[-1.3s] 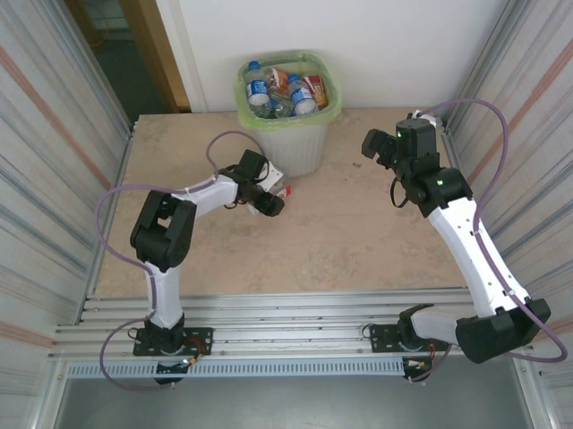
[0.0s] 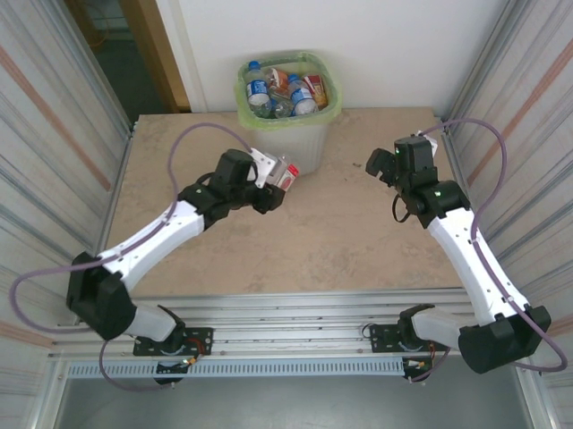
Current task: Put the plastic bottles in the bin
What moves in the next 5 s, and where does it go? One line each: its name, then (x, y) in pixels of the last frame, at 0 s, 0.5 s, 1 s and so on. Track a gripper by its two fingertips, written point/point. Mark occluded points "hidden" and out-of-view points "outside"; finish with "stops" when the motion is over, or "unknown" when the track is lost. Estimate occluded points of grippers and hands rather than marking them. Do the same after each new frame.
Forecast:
clear plastic bottle with red label: (281, 178) (279, 114) (280, 105) (281, 96) (282, 90) stops
robot's left gripper: (271, 186)/(282, 193) (271, 129)/(284, 134) (275, 88)/(287, 90) (275, 83)/(288, 85) (267, 86)/(285, 88) (265, 81)/(279, 84) (266, 89)/(277, 91) (259, 87)/(271, 90) (213, 95)/(238, 99) (168, 133)/(208, 134) (150, 163)/(191, 160)
robot's right gripper: (380, 159)/(412, 174) (385, 172)/(417, 188) (387, 176)/(419, 192) (383, 179)/(415, 195) (379, 179)/(410, 194) (375, 180)/(407, 195) (375, 180)/(407, 195) (378, 179)/(410, 194) (392, 176)/(425, 192) (410, 178)/(443, 197) (419, 180)/(451, 201)

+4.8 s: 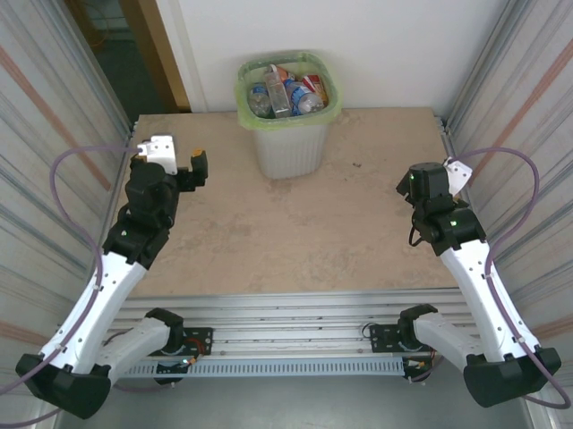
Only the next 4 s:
robot's left gripper: (154, 151)/(195, 150) (152, 171)/(191, 169) (158, 188)/(195, 186) (162, 202)/(195, 201) (179, 203)/(210, 207) (176, 196)/(206, 199) stops
robot's right gripper: (417, 179)/(450, 199) (417, 190)/(448, 210) (417, 197)/(448, 216) (411, 196)/(444, 211) (404, 199)/(437, 211) (402, 205)/(434, 216) (385, 209)/(415, 213) (379, 202)/(408, 202) (380, 198)/(408, 199)

